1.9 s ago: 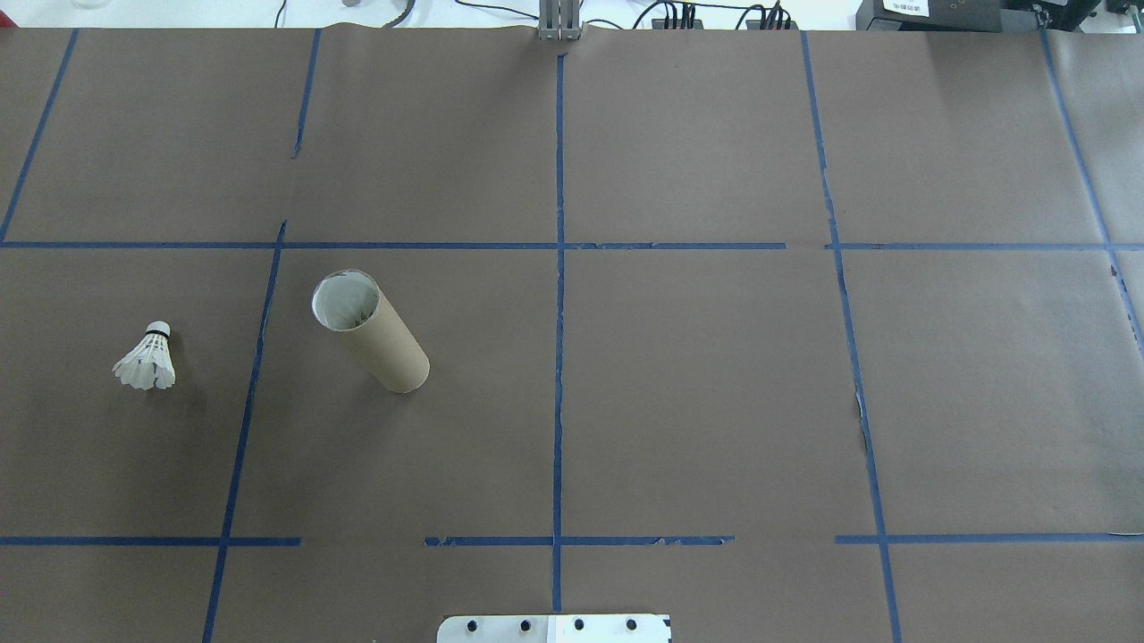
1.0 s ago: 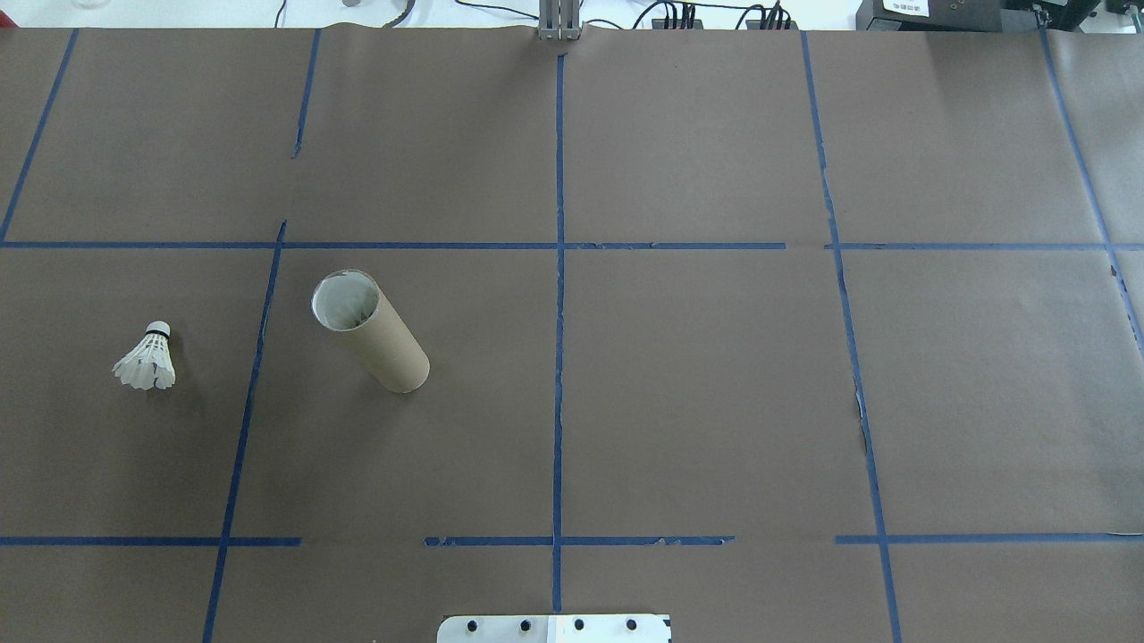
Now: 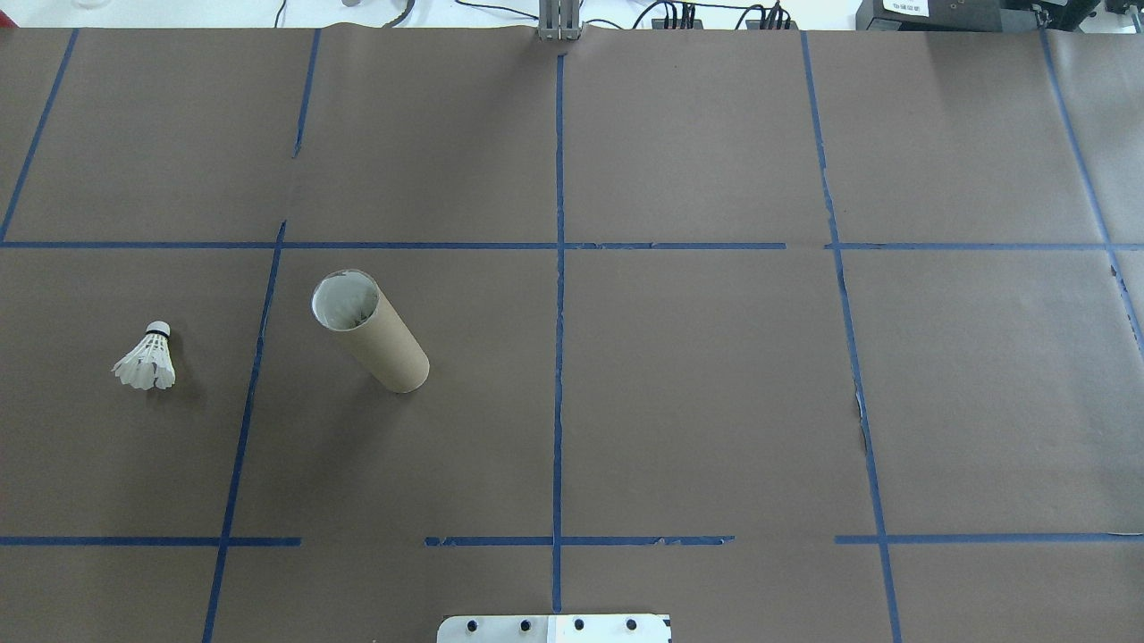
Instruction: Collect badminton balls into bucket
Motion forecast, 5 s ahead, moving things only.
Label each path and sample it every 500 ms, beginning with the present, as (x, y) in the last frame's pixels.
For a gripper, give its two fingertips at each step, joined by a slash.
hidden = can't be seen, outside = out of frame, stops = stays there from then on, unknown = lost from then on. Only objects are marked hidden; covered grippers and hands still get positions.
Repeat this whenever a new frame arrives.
black two-finger gripper: outside (43, 214)/(1, 261) (78, 240)/(7, 291) (98, 263)/(36, 321) (72, 307)/(29, 376) (98, 308)/(68, 383) (117, 314)/(98, 389) (126, 325)/(111, 397) (140, 325)/(125, 393) (158, 320)/(143, 385) (164, 324)/(149, 380)

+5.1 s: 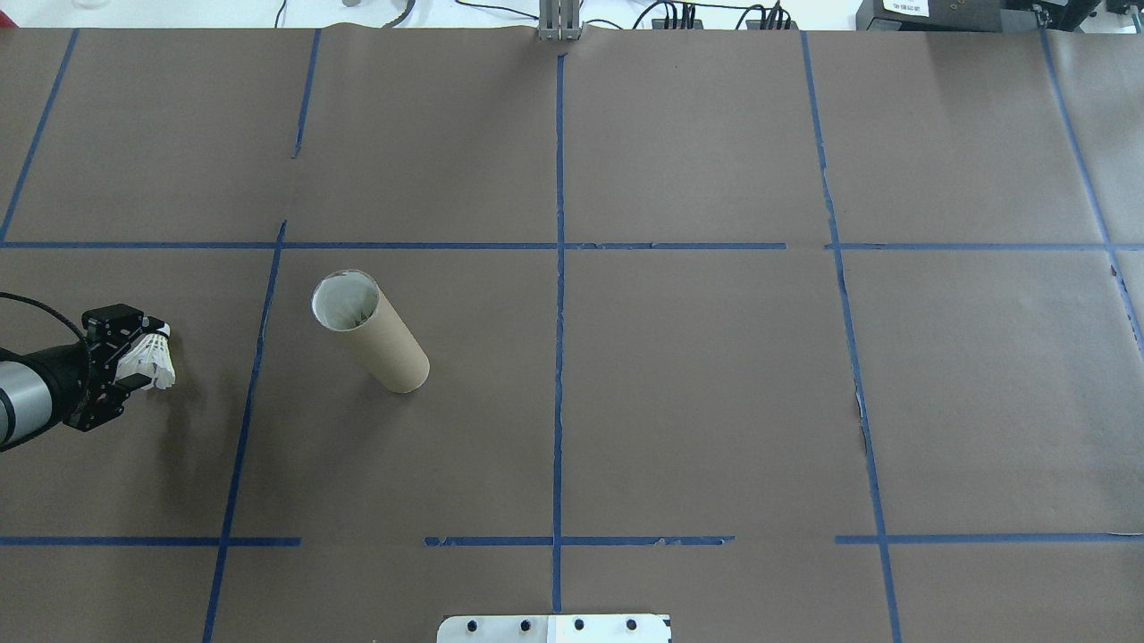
white feather shuttlecock: (147, 359) (150, 357) (145, 356) (121, 336) (88, 315) (62, 253) (98, 166) (196, 171) (279, 225) (298, 207) hidden
black two-finger gripper: (164, 325)/(150, 379) (156, 340)/(146, 360) (149, 340)/(140, 352) (128, 320)/(121, 330) (97, 298)/(90, 307) (77, 228)/(70, 237) (117, 137)/(110, 148) (230, 147)/(219, 157) (317, 209)/(306, 216) (342, 209)/(331, 216) (346, 238)/(334, 243)

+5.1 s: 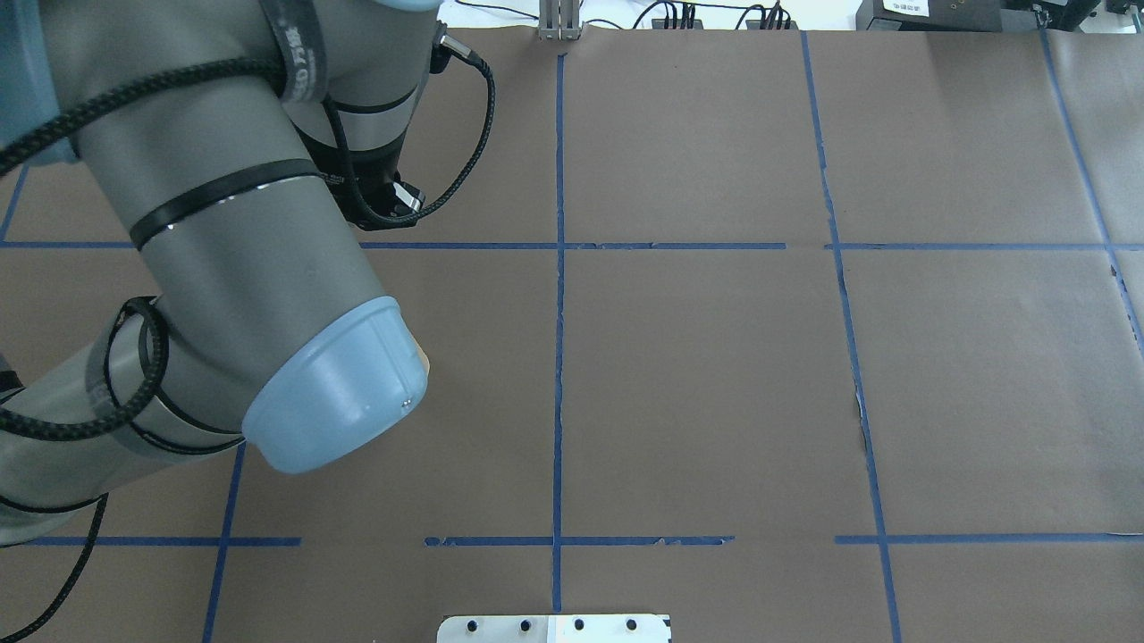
black two-finger gripper: (347, 243)/(334, 248) (349, 267)/(337, 272) (353, 280)/(340, 285) (359, 293)/(347, 296) (365, 295)/(345, 297) (385, 299)/(324, 289) (383, 274)/(295, 247) (266, 144)/(174, 109) (87, 65)/(23, 28) (18, 75)/(0, 39) outside

